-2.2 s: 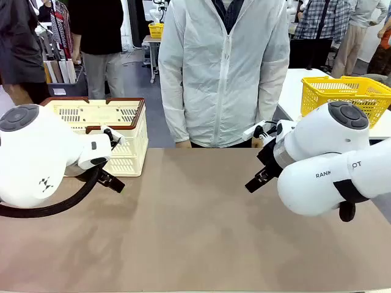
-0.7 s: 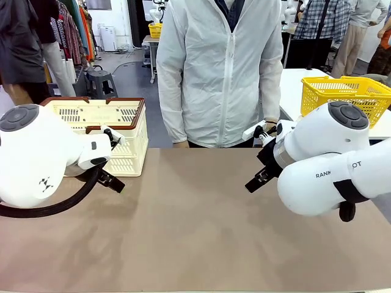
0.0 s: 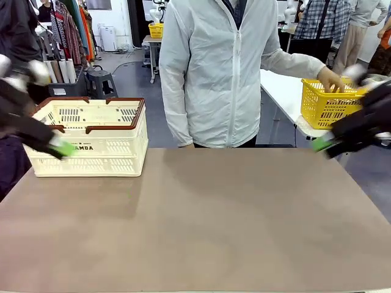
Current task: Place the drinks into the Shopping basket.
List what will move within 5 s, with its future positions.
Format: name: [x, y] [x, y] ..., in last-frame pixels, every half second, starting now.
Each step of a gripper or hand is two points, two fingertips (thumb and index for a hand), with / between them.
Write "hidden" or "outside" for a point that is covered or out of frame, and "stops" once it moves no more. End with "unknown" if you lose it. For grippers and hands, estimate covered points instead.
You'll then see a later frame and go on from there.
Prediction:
blue Pocari Sweat can: hidden [332, 98] [306, 87] [241, 111] [244, 139] [248, 167] [249, 172] stops
right gripper: [312, 146]/[327, 156] outside outside outside outside outside outside outside [283, 133]/[299, 140] outside outside
hand on the left: [194, 154]/[190, 161] [198, 148]/[194, 155] [230, 121]/[233, 129] [235, 108]/[236, 122] [222, 119]/[221, 130] [209, 130]/[206, 138] [206, 132]/[202, 140] [205, 132]/[202, 140] [193, 139]/[190, 147] [169, 149]/[165, 156] [161, 152]/[157, 159]
hand on the right: [327, 92]/[336, 93] [326, 90]/[337, 89] [304, 74]/[319, 78] [242, 103]/[246, 118] [246, 131]/[246, 147] [250, 159]/[246, 176] [248, 162]/[247, 185] [246, 162]/[246, 185] [241, 136]/[244, 145] [237, 144]/[241, 147] [236, 147]/[241, 149]

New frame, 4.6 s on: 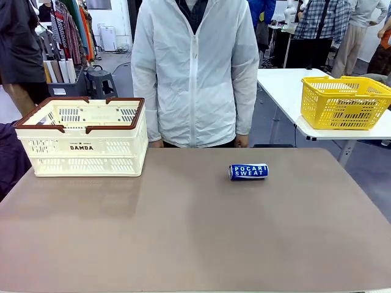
blue Pocari Sweat can: hidden hidden hidden hidden hidden hidden hidden hidden [246, 81] [215, 103] [179, 152]
right gripper: outside outside [309, 133]/[332, 136] [275, 142]/[298, 139] [264, 148]/[285, 140] [262, 148]/[269, 133] [271, 150]/[269, 130] [295, 155]/[291, 135] [320, 159]/[313, 140] [370, 170]/[370, 158] [331, 162]/[333, 149]
hand on the left: [163, 151]/[159, 158] [160, 152]/[157, 159] [160, 154]/[157, 161] [171, 153]/[167, 160] [181, 152]/[178, 159] [195, 151]/[192, 159] [208, 140]/[206, 148] [219, 114]/[219, 124] [229, 88]/[232, 99] [216, 101]/[219, 114] [185, 151]/[177, 165]
hand on the right: [236, 147]/[241, 150] [236, 147]/[241, 149] [239, 144]/[244, 147] outside outside outside outside outside [249, 63]/[253, 79] [237, 113]/[242, 121] [243, 145]/[247, 149]

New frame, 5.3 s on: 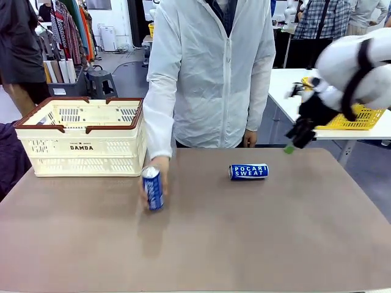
blue Pocari Sweat can: [249, 172] [249, 172] [249, 172] [249, 172] [250, 171] [258, 165] [281, 154] [295, 166] [263, 177] [219, 200] [204, 214]
blue Pocari Sweat can: [153, 189] [145, 203] stops
right gripper: [287, 151]/[287, 136] [257, 159]/[252, 144] [250, 176]/[244, 161] [250, 183]/[244, 168] [251, 182]/[247, 169] [257, 175]/[255, 164] [279, 165]/[278, 152] [291, 178]/[292, 164] [258, 188]/[262, 175] [211, 209]/[223, 199] [195, 223]/[212, 213]
hand on the left: [166, 192]/[147, 204] [159, 208]/[136, 220] [176, 161]/[168, 171] [173, 148]/[170, 155] [166, 151]/[162, 158] [162, 151]/[158, 158] [157, 152]/[153, 159] [162, 154]/[158, 161] [168, 153]/[164, 161] [179, 152]/[175, 159] [187, 150]/[182, 157]
hand on the right: [245, 146]/[249, 149] [246, 145]/[250, 148] outside [235, 147]/[238, 152] [235, 148]/[239, 153] [235, 149]/[238, 154] [231, 149]/[235, 156] [235, 148]/[239, 154] [237, 146]/[241, 151] outside outside

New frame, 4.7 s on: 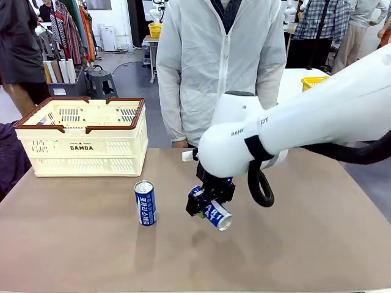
blue Pocari Sweat can: [210, 208] [200, 219] [195, 220] [199, 218] stops
right gripper: [201, 217]/[217, 208] [191, 226]/[208, 217] [184, 230]/[204, 220] [181, 229]/[210, 219] [184, 226]/[212, 217] [205, 194]/[229, 190] [292, 157]/[304, 166] outside outside outside outside
hand on the right: outside outside outside outside outside outside [249, 149]/[253, 156] [248, 149]/[253, 156] [249, 147]/[254, 150] [305, 97]/[312, 97] [344, 95]/[357, 93]

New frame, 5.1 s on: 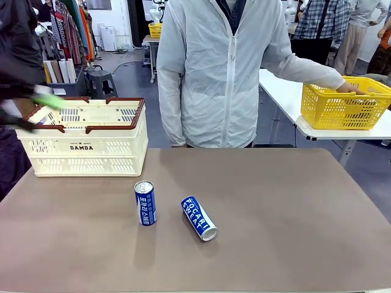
blue Pocari Sweat can: [199, 218] [199, 218] [199, 218] [199, 218] [199, 218] [199, 218] [199, 218] [199, 218] [199, 218] [199, 219] [192, 207]
green soda can: hidden hidden [355, 73] [340, 72] [309, 139] [297, 184] stops
left gripper: [62, 104]/[35, 129] [159, 152]/[124, 156] [219, 193]/[179, 188] [218, 196]/[178, 193] [219, 197]/[183, 199] [218, 204]/[183, 211] [222, 203]/[193, 215] [219, 201]/[190, 213] [216, 212]/[188, 223] [212, 220]/[188, 229] [203, 212]/[184, 217]
hand on the right: [351, 98]/[365, 96] [348, 98]/[360, 96] [350, 80]/[358, 69] [332, 73]/[349, 71] [300, 135]/[312, 147] [285, 175]/[283, 195] [284, 176]/[291, 198] [283, 177]/[294, 201] [277, 171]/[298, 190] [261, 154]/[278, 167] [241, 136]/[244, 144]

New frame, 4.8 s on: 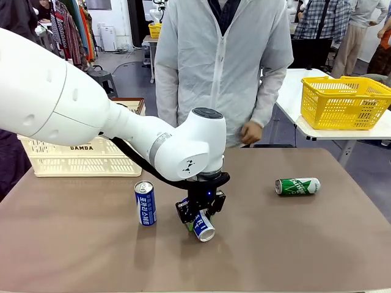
blue Pocari Sweat can: [198, 220] [182, 189] [167, 158] [155, 134] [154, 134] [144, 130] [107, 104] [89, 92] [93, 96] [100, 112] hidden
green soda can: hidden hidden hidden hidden hidden hidden hidden hidden hidden [368, 90] [343, 86]
left gripper: [209, 223]/[191, 230] [194, 195]/[174, 198] [180, 167]/[157, 166] [168, 145]/[144, 140] [168, 146]/[143, 140] [158, 140]/[133, 135] [119, 110]/[96, 108] [99, 96]/[80, 96] [103, 100]/[84, 99] [110, 117]/[92, 116] [113, 130]/[92, 129]
hand on the right: [242, 134]/[244, 142] [241, 139]/[244, 147] [239, 144]/[243, 151] [238, 148]/[242, 154] [238, 148]/[242, 154] [241, 147]/[245, 153] [272, 124]/[278, 126] [340, 81]/[350, 81] [361, 95]/[372, 92] [366, 91]/[375, 79] [343, 79]/[356, 76]

